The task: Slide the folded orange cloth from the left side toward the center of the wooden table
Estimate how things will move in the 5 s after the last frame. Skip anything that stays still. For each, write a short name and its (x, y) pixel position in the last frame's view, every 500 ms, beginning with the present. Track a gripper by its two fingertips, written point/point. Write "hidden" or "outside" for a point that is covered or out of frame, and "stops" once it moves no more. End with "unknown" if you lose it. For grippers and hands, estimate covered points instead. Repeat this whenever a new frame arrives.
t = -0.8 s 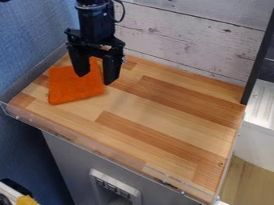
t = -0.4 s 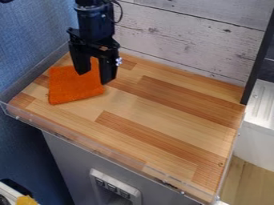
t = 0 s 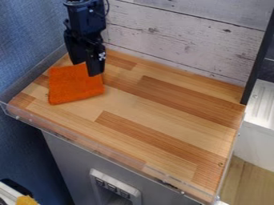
folded orange cloth: (76, 83) (76, 83) (76, 83) (76, 83) (76, 83) (78, 82) (81, 82) (85, 82) (89, 82) (96, 83) (104, 94)
black robot gripper: (78, 63)/(95, 75) (78, 50)/(88, 62) (77, 47)/(81, 59) (77, 50)/(78, 61) (77, 58)/(78, 70) (79, 66)/(80, 75) (82, 71)/(83, 77) (84, 75)/(87, 78) (88, 78)/(91, 80) (93, 80)/(97, 81) (99, 89)/(107, 90)

